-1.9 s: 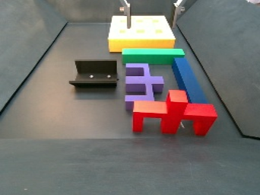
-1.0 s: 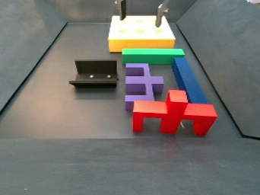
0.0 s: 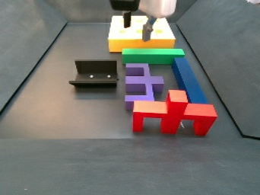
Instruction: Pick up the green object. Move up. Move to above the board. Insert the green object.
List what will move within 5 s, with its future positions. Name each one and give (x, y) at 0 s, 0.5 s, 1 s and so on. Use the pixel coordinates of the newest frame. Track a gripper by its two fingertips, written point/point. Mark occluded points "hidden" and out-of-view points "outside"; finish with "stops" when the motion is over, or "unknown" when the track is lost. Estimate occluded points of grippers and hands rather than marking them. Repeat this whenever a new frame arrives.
robot gripper: (128, 27)/(146, 41) (129, 31)/(144, 46) (131, 31)/(143, 45) (138, 36)/(147, 51) (147, 43)/(152, 58) (153, 48)/(159, 63) (156, 52)/(161, 67) (156, 57)/(159, 66) (157, 59)/(159, 65) stops

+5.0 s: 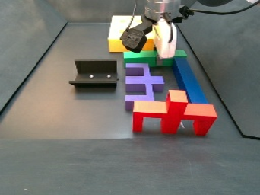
green bar: (155, 58) (156, 45) (161, 6) hidden hidden hidden hidden hidden hidden hidden (143, 2)
robot gripper: (158, 59)/(159, 64) (159, 46)/(161, 51) (165, 8)/(167, 13) outside outside outside outside outside outside outside outside

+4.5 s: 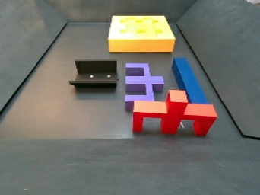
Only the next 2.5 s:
green bar: hidden (143, 2) (145, 9) (146, 17) (147, 19) (149, 20)
robot gripper: outside outside (139, 12)/(151, 11) (140, 18)/(152, 17) (141, 20)/(154, 19) (143, 21)/(156, 20)

